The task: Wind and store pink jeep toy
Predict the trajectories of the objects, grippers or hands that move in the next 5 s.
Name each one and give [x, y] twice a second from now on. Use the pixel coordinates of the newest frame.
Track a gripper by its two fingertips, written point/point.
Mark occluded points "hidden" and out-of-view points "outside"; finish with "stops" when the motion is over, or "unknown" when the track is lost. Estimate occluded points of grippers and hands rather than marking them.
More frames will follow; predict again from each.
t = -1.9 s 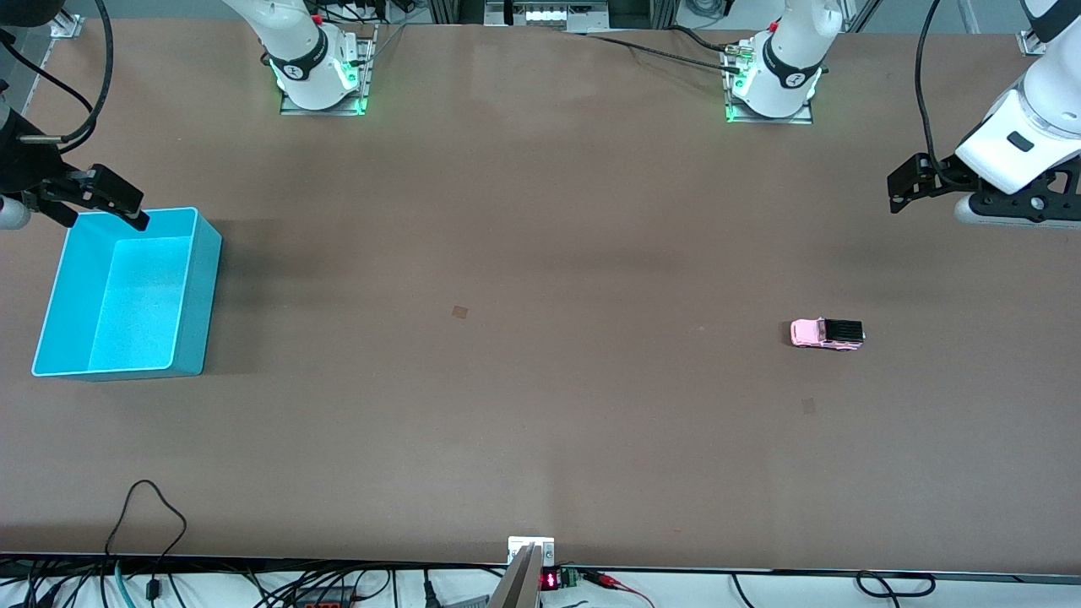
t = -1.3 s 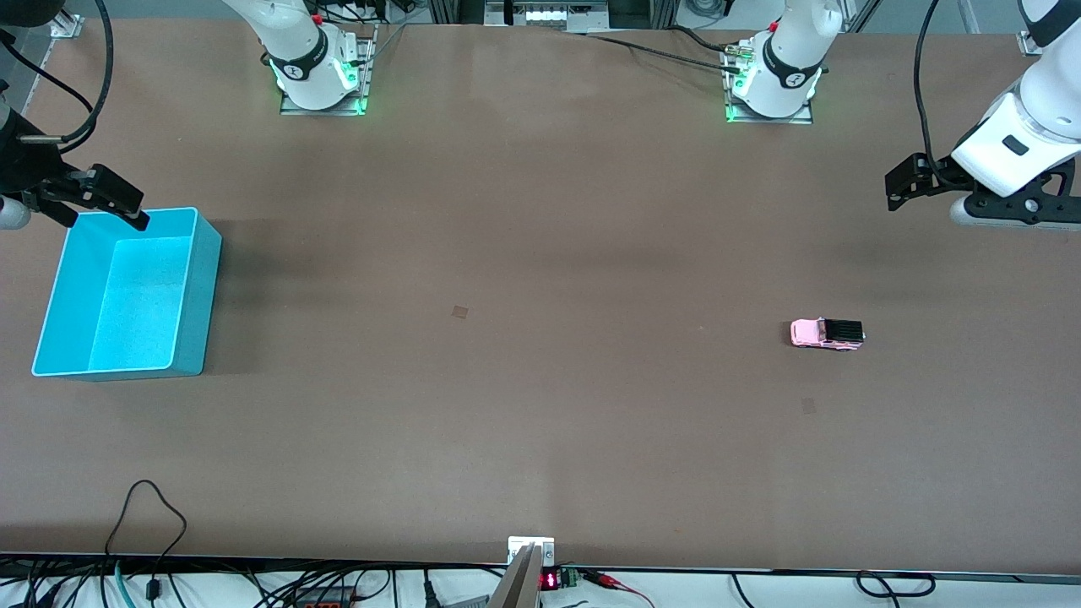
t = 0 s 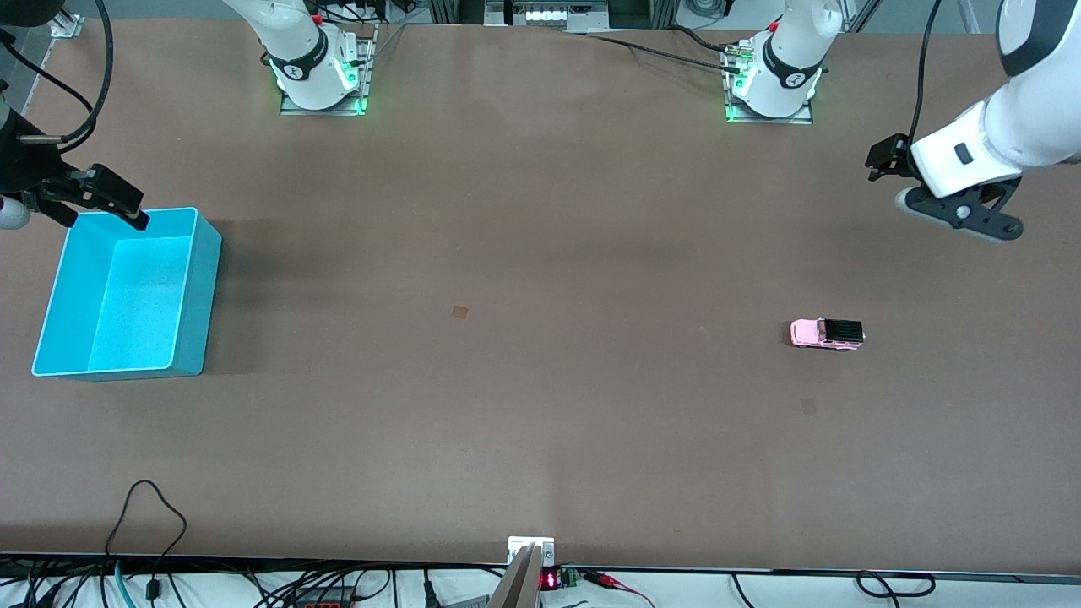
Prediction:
pink toy jeep: [828, 334] [828, 334] [828, 334] [828, 334] [827, 334] [825, 334] [847, 334] [911, 337] [932, 338] [937, 338] [901, 336]
robot's left gripper: [875, 175]/[937, 197] [885, 221]/[923, 265] [870, 286]/[884, 334] [847, 308]/[850, 353] [846, 314]/[848, 350] [839, 323]/[840, 344] [857, 322]/[859, 344] [932, 325]/[935, 346] [950, 324]/[954, 345] [957, 323]/[961, 346] [940, 310]/[943, 353]

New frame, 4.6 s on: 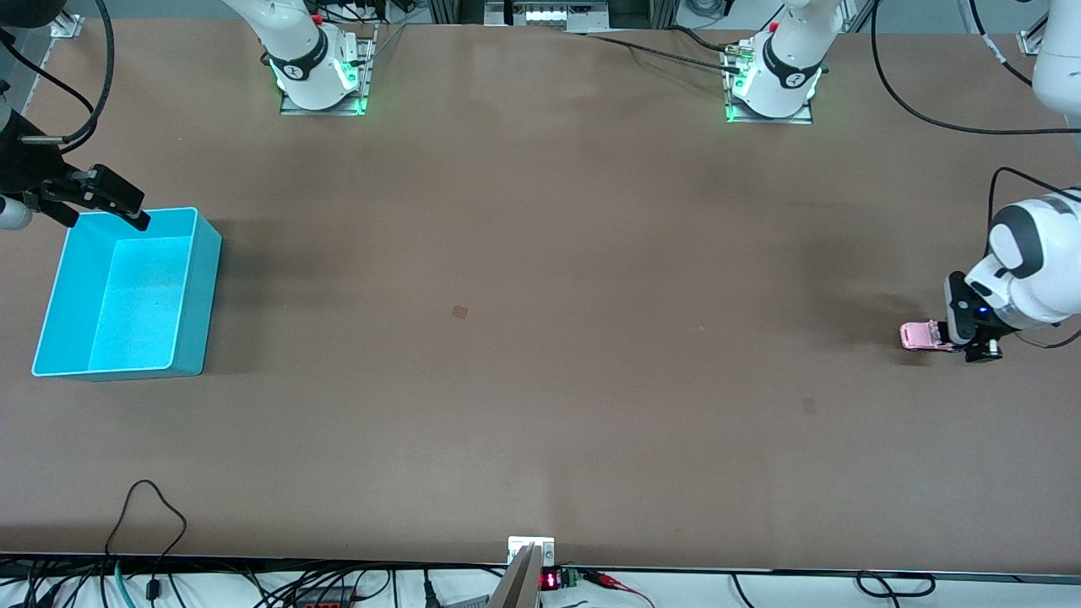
pink toy jeep: [937, 338] [895, 336] [823, 332] [729, 328] [614, 321] [503, 314] [404, 308] [335, 302] [283, 297] [265, 296] [265, 296]
robot's left gripper: [954, 322]/[958, 347] [942, 310]/[945, 353] [928, 290]/[939, 338] [885, 262]/[911, 308] [867, 246]/[910, 288] [866, 231]/[930, 252] [903, 241]/[971, 242] [899, 224]/[965, 225] stops
robot's right gripper: [78, 221]/[143, 225] [78, 221]/[143, 225] [78, 221]/[143, 225] [79, 221]/[144, 225] [79, 222]/[144, 225] [79, 222]/[144, 225] [79, 222]/[144, 225] [82, 222]/[147, 225] [121, 226]/[181, 226] [181, 269]/[229, 241] [237, 303]/[261, 262]

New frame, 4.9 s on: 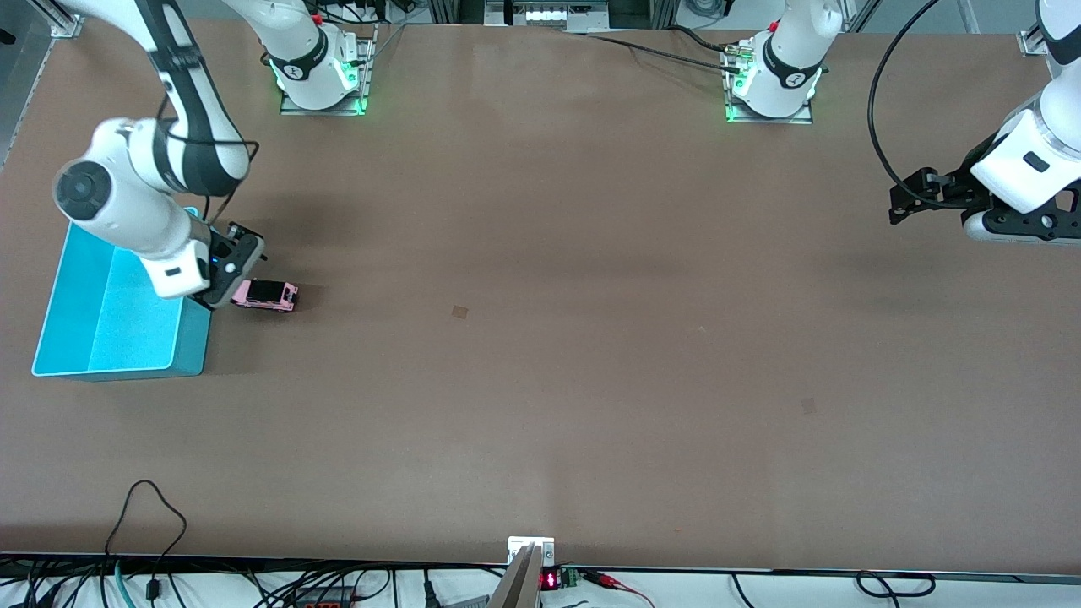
pink toy jeep: [265, 296] [265, 296] [265, 296] [265, 296] [242, 296] [214, 295] [158, 285] [140, 277] [145, 275] stops
robot's left gripper: [894, 218]/[960, 221] [893, 218]/[959, 221] [890, 213]/[955, 217] [876, 197]/[940, 203] [843, 187]/[908, 198] [856, 175]/[926, 186] [883, 218]/[952, 226] [880, 216]/[949, 230] [871, 219]/[939, 233] stops
robot's right gripper: [231, 299]/[259, 259] [254, 318]/[269, 277] [255, 314]/[270, 274] [256, 307]/[266, 283] [239, 303]/[253, 283] [198, 299]/[221, 283] [134, 288]/[160, 281] [118, 279]/[143, 276] [133, 273]/[157, 271] [117, 275]/[159, 272] [105, 280]/[157, 269]

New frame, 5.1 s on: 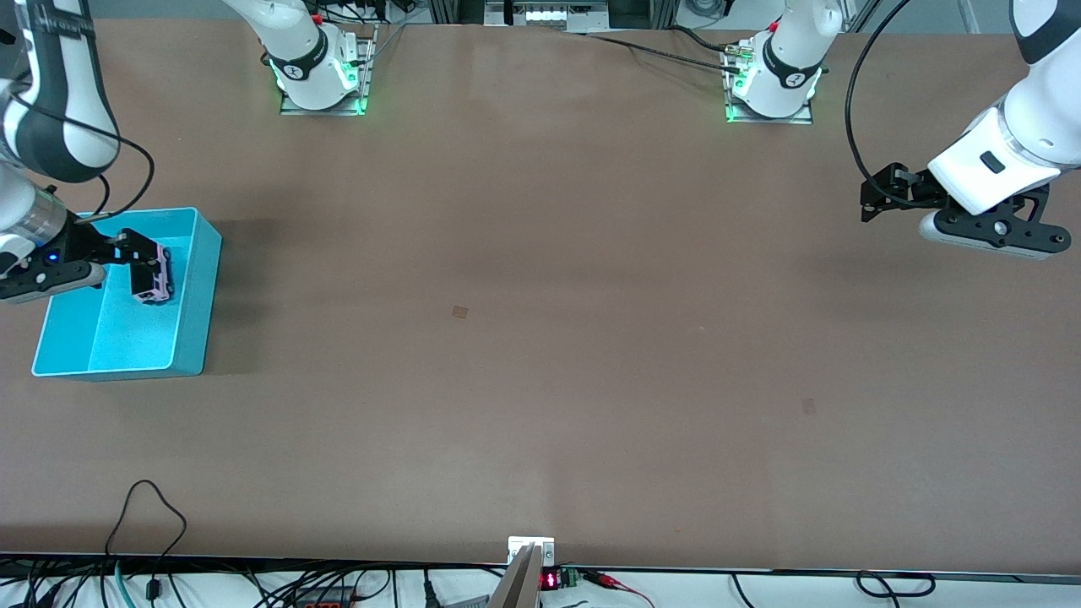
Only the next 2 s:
robot's left gripper: [867, 216]/[935, 228] [866, 215]/[934, 227] [862, 214]/[930, 227] [852, 211]/[920, 226] [848, 205]/[915, 220]
robot's right gripper: [102, 283]/[156, 269] [96, 270]/[156, 261] [104, 237]/[169, 235] [98, 216]/[165, 215] [97, 216]/[164, 215]

